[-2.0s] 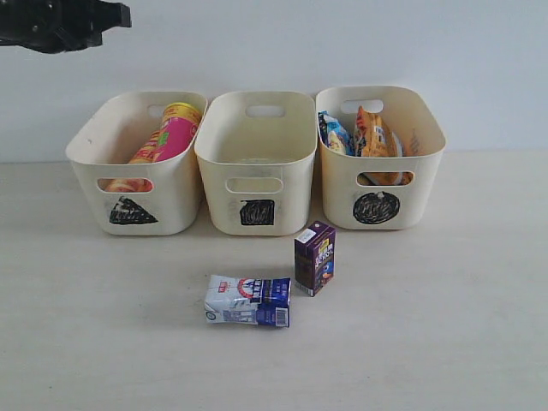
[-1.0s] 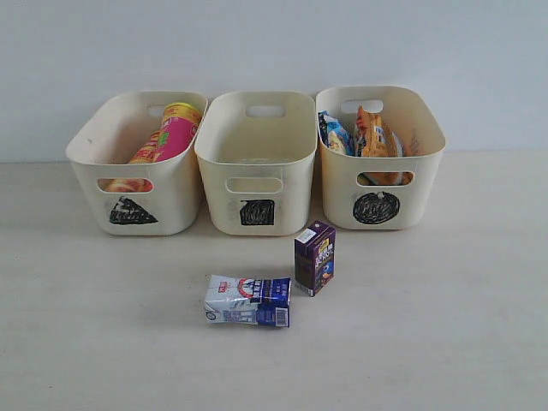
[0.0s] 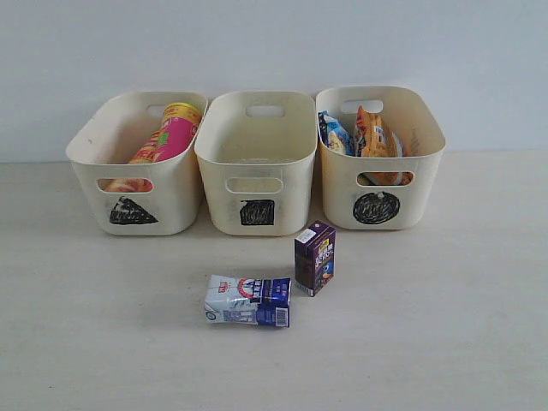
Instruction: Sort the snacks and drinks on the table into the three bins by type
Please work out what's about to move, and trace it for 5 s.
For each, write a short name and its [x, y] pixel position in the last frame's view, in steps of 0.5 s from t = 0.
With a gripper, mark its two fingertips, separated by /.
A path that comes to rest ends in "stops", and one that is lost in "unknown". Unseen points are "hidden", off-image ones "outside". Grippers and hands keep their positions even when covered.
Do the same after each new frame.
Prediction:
blue and white milk carton: [247, 301] [247, 301] [247, 301] [247, 301] [247, 301] [248, 293] [226, 182] [239, 92] [242, 96] [244, 150] [245, 193]
robot's right gripper: outside [457, 212]/[460, 211] [254, 310]/[295, 269] [207, 319]/[252, 274] [213, 324]/[249, 277] [222, 313]/[243, 287] [186, 184]/[212, 159] [206, 96]/[230, 67] [217, 99]/[242, 74] [211, 105]/[254, 67] [246, 75]/[247, 75]

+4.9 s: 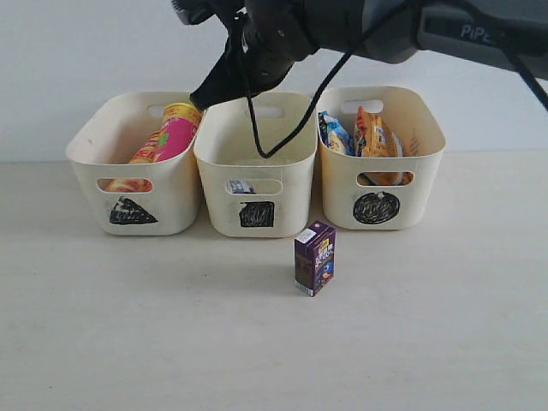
purple juice box: [314, 259] [314, 259] [314, 259] [314, 259] [314, 259] [314, 259] [314, 259] [314, 259] [314, 259] [319, 238] [311, 156]
robot's right gripper: [244, 83]/[248, 80] [220, 70]/[220, 70] [251, 75]/[251, 75] [287, 126]/[287, 126] [345, 196]/[345, 196] [360, 225]/[360, 225] [312, 247]/[362, 238] [294, 233]/[348, 217] [295, 260]/[344, 240] [306, 257]/[335, 244] [301, 164]/[333, 152]

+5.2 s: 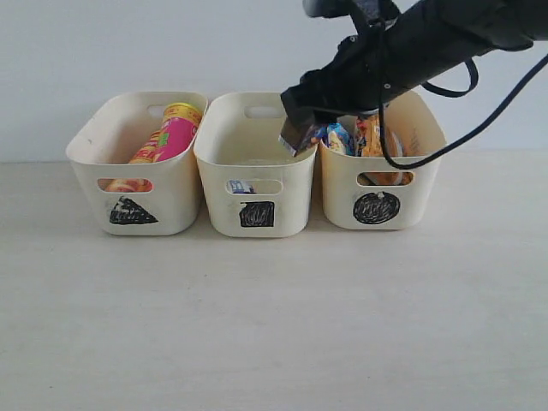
purple juice box: [308, 123] [292, 116] [269, 193] stops
robot's right gripper: [291, 119]/[326, 110] [277, 104]/[310, 99] [269, 112]/[313, 107] [281, 104]/[298, 102] [351, 117]/[351, 117] [497, 49]/[497, 49] outside outside outside stops

